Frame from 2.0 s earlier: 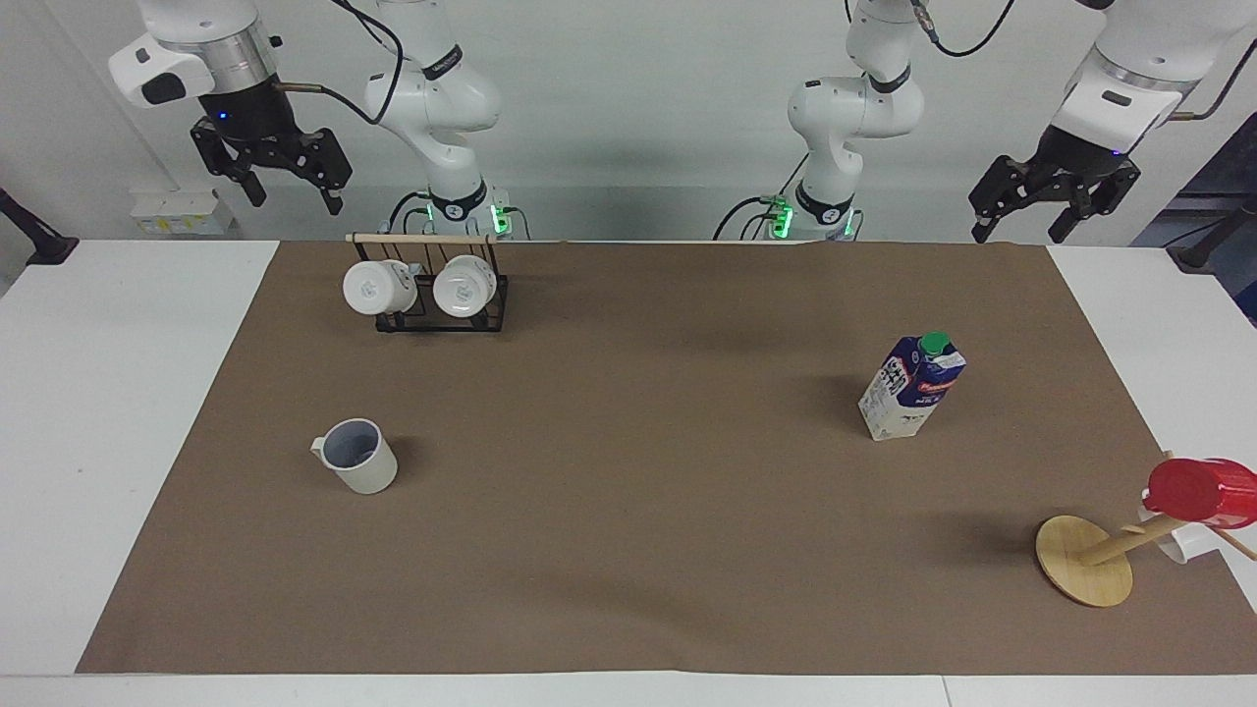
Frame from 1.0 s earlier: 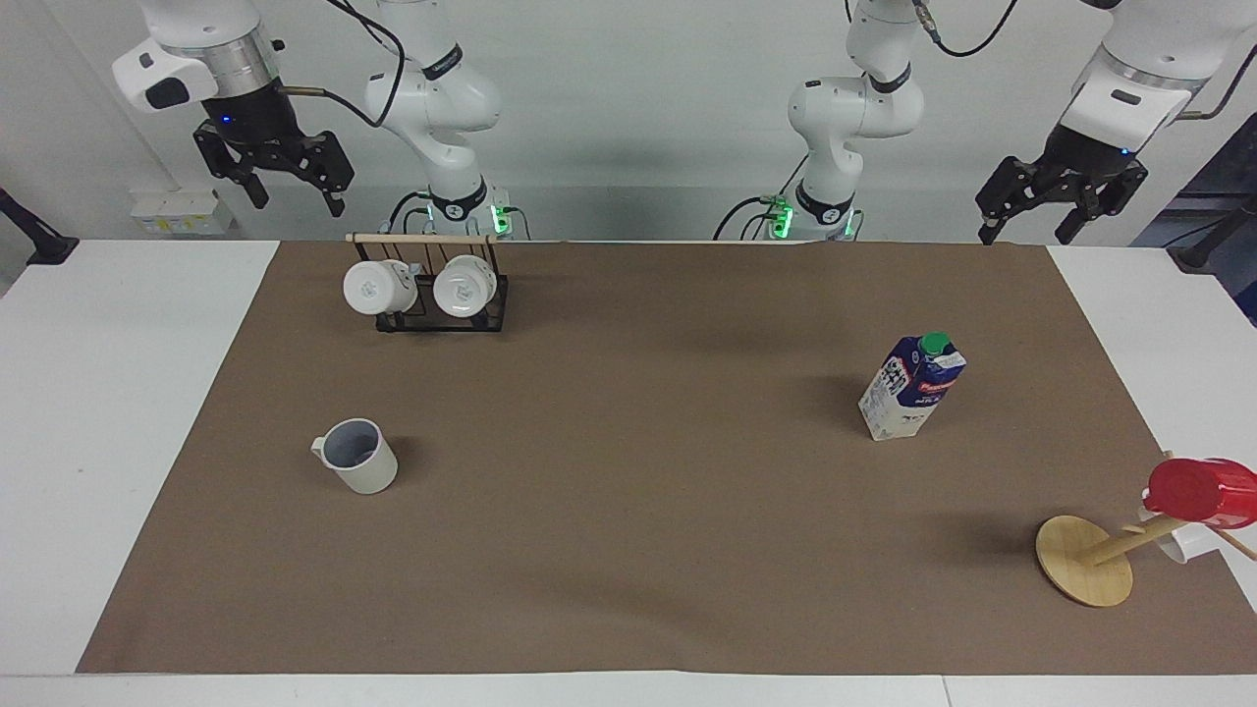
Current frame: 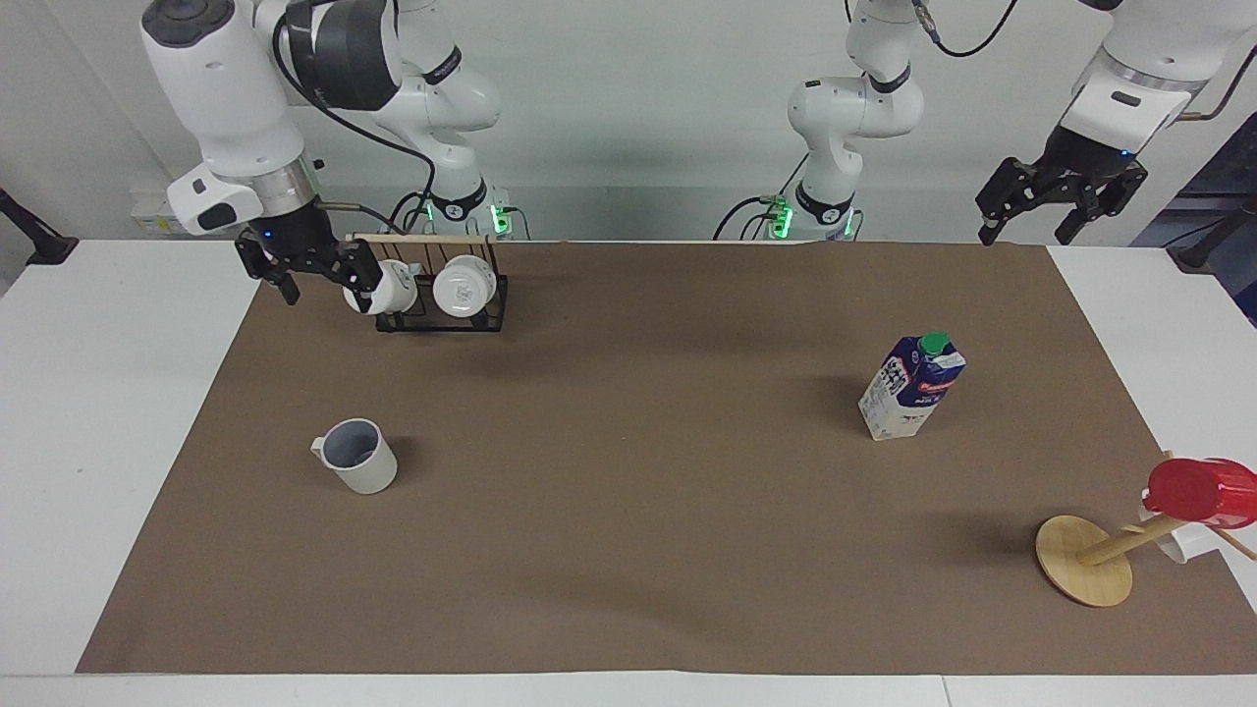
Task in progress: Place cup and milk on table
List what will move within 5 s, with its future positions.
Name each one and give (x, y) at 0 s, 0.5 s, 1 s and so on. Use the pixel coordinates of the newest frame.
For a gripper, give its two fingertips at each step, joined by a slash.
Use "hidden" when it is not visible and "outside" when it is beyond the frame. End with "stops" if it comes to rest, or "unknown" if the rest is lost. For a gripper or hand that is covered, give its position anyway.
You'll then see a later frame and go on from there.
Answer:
white mug: (357, 456) (357, 456) (357, 456) (357, 456) (356, 455) (357, 449) (412, 424) (534, 392) (616, 383) (648, 383) (651, 386)
robot's left gripper: (990, 240)/(1061, 238) (987, 238)/(1058, 236) (986, 238)/(1057, 236) (977, 238)/(1048, 237) (971, 264)/(1040, 263) (950, 310)/(1015, 308) stops
robot's right gripper: (295, 299)/(362, 307) (314, 364)/(377, 375) (329, 433)/(386, 445) (345, 440)/(395, 452) (359, 453)/(385, 460) (376, 456)/(378, 456) (433, 415)/(435, 414) (561, 380)/(563, 380) (647, 373)/(650, 372) (673, 372)/(675, 372) (671, 379)/(673, 378)

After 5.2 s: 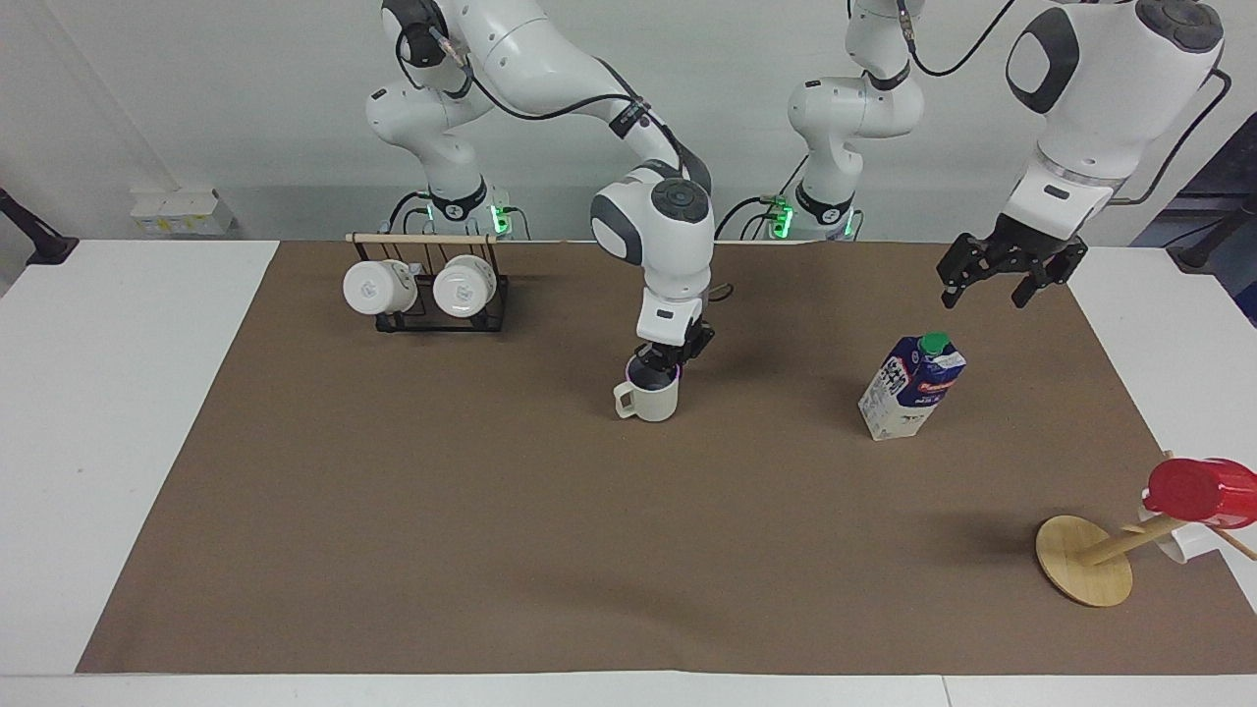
blue and white milk carton: (909, 387) (909, 387) (909, 387) (909, 387) (909, 387) (908, 390) (906, 394) (816, 386) (743, 385) (733, 387) (735, 391)
robot's left gripper: (952, 304)/(1017, 302) (950, 304)/(1016, 303) (938, 331)/(1001, 329) (922, 364)/(982, 362) (908, 374)/(966, 372) (918, 378)/(948, 377) (918, 378)/(941, 378) (821, 368)/(844, 368) (741, 371)/(763, 371) (731, 374)/(754, 374) (713, 366)/(770, 367)
robot's right gripper: (672, 379)/(675, 377) (655, 384)/(695, 368) (624, 360)/(681, 343) (502, 339)/(568, 332) (363, 288)/(428, 295) (288, 205)/(354, 216) (262, 217)/(326, 227) (278, 234)/(346, 244) stops

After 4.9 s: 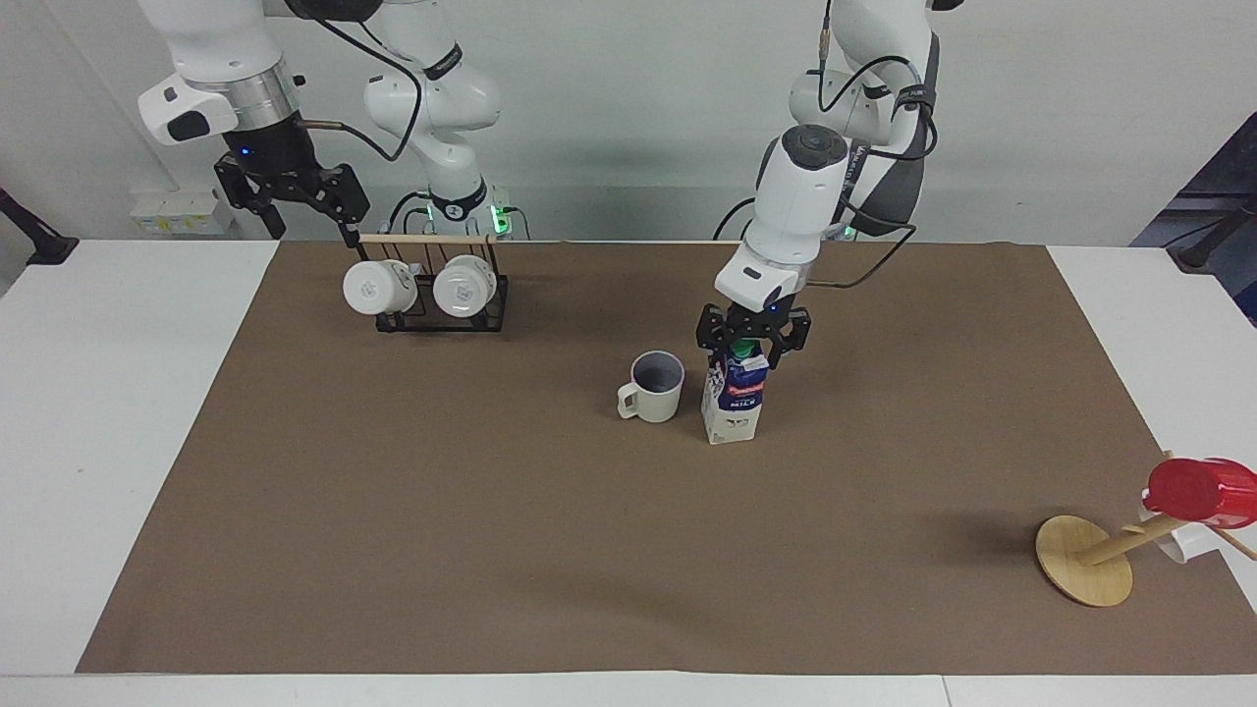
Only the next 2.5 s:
robot's left gripper: (715, 368)/(767, 369) (725, 346)/(784, 347) (795, 319)/(856, 318) (927, 275)/(996, 279) (981, 242)/(1056, 243) (984, 238)/(1059, 241)

